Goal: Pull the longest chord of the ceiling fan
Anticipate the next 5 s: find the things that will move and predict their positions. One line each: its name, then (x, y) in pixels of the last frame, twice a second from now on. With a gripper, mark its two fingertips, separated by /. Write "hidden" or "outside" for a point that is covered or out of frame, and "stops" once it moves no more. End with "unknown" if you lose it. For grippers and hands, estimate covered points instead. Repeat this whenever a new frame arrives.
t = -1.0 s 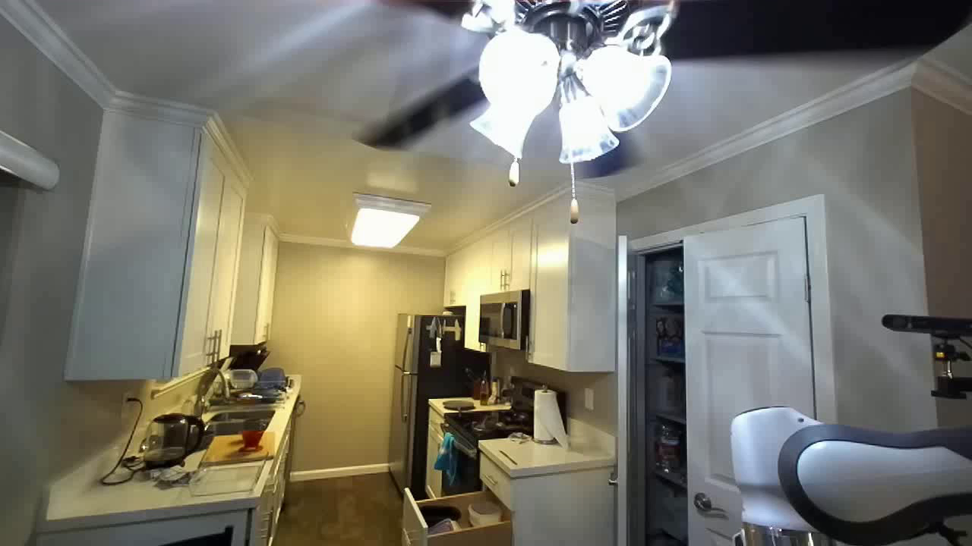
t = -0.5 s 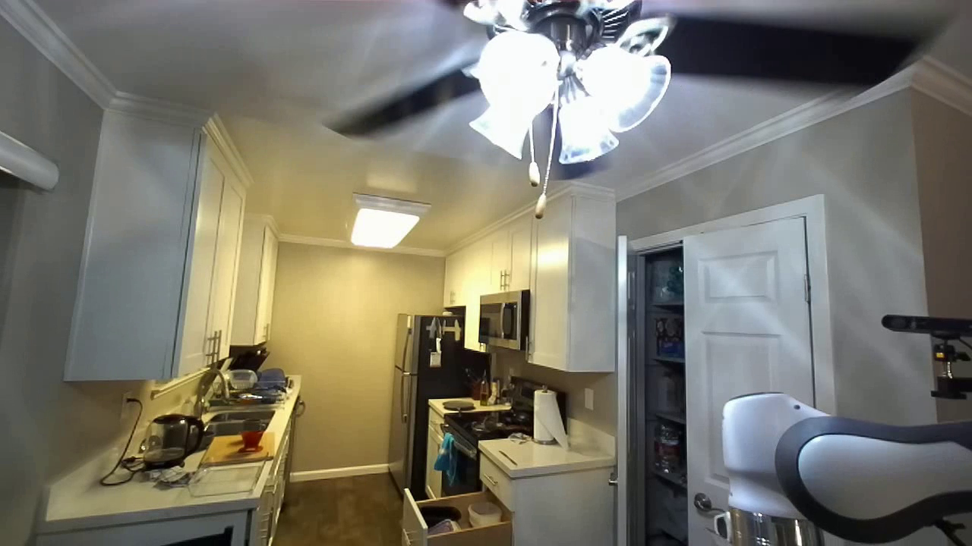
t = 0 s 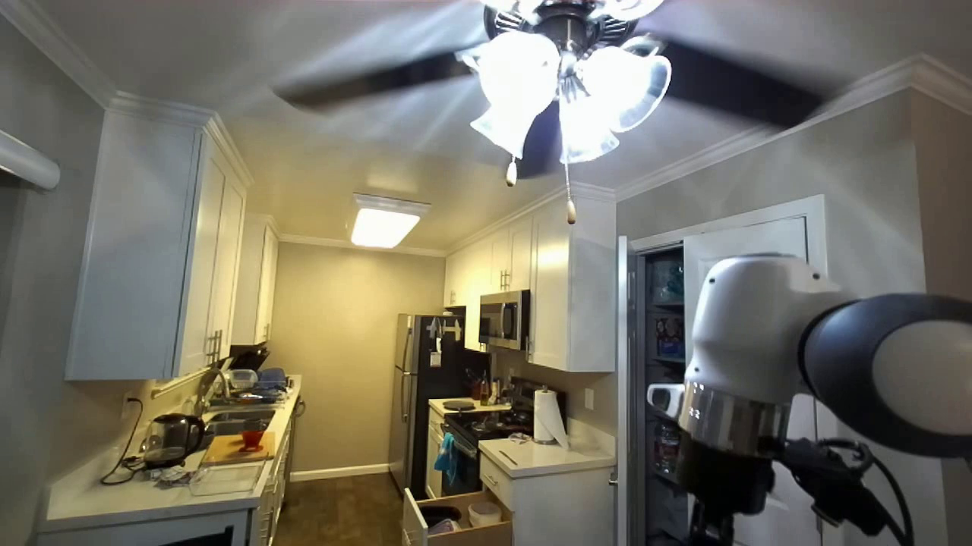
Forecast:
black robot gripper: outside (545, 378)/(553, 382) (514, 286)/(520, 292) (505, 245)/(509, 252) (517, 237)/(522, 244) (539, 215)/(543, 221) (539, 198)/(544, 204) (542, 192)/(548, 199) stops

